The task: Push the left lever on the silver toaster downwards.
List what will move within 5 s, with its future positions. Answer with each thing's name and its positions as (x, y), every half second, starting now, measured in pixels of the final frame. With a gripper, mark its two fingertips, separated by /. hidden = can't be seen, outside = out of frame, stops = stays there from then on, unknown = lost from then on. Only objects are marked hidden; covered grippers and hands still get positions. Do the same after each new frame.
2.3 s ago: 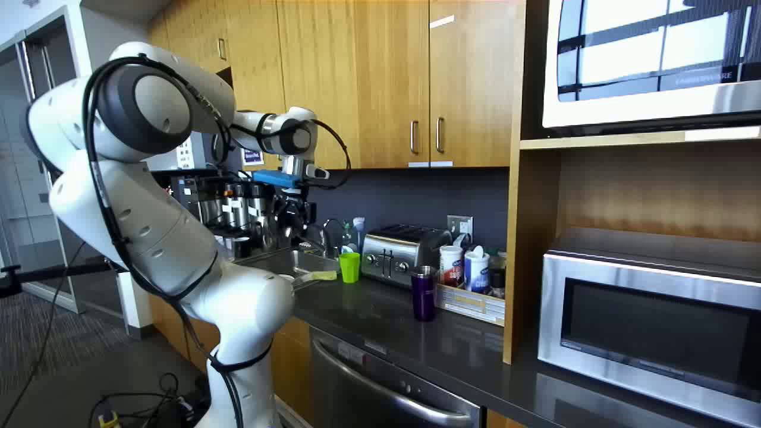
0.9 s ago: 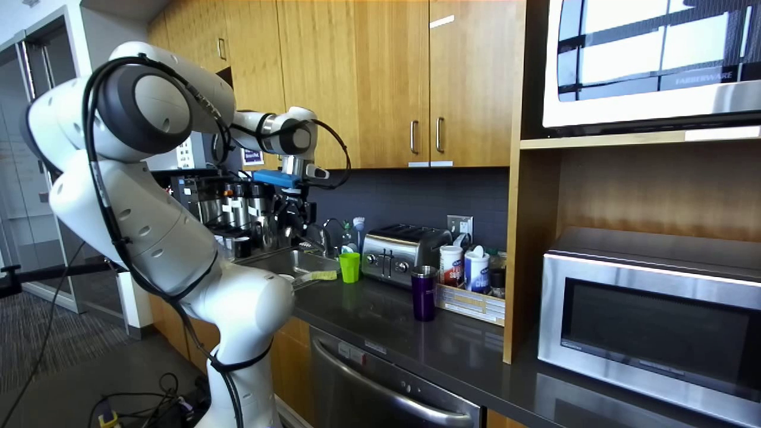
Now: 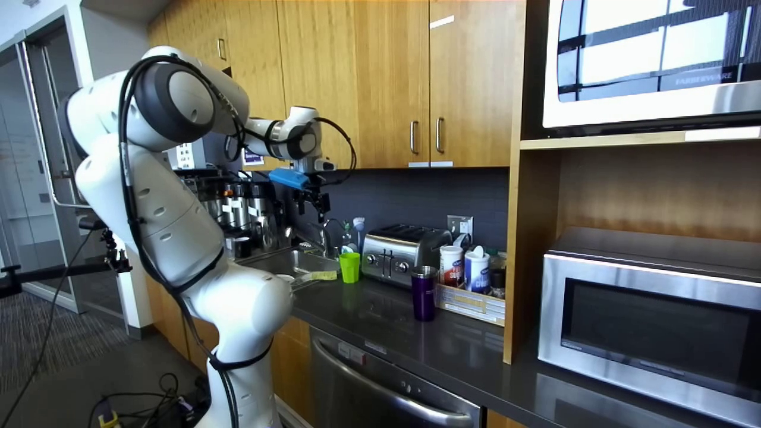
gripper: (321, 222)/(303, 215) (338, 212)/(326, 204) (350, 212)/(348, 209) (360, 218)/(360, 218) (362, 227)/(362, 227) (365, 233)/(364, 233) (370, 232)/(370, 232) (381, 237)/(381, 237) (383, 244)/(383, 244) (379, 249)/(379, 249) (378, 250)/(378, 250)

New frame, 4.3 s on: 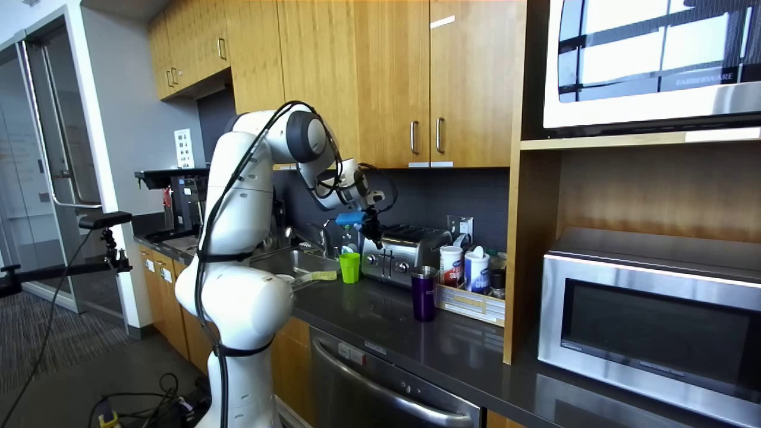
black toaster lever: (386, 252) (386, 252) (386, 252) (386, 253) (386, 256) (386, 260) (386, 266) (386, 270) stops
gripper: (381, 247)/(381, 247) (377, 250)/(377, 250) (381, 248)/(381, 248) (383, 250)/(383, 250) (384, 254)/(384, 254) (384, 259)/(383, 259) (383, 265)/(383, 265) stops

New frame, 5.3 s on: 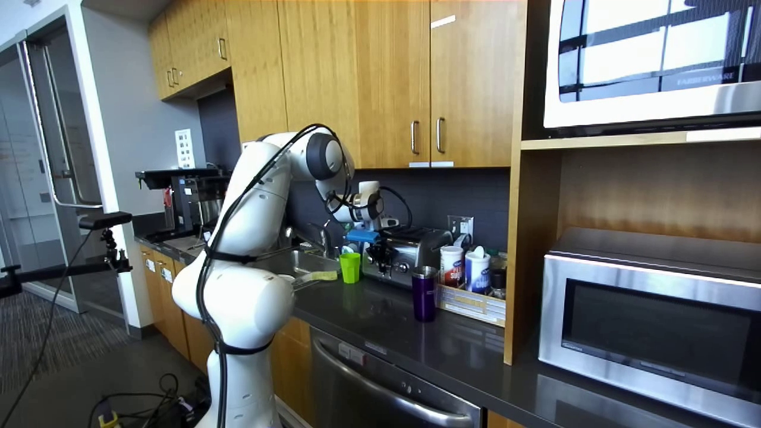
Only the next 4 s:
black toaster lever: (386, 272) (386, 273) (386, 273) (386, 273) (386, 273) (386, 272) (386, 255) stops
gripper: (383, 271)/(383, 271) (384, 271)/(383, 271) (384, 272)/(384, 271) (384, 272)/(384, 272) (384, 272)/(384, 272) (384, 271)/(383, 271) (380, 276)/(380, 276) (370, 279)/(370, 279) (350, 269)/(350, 269)

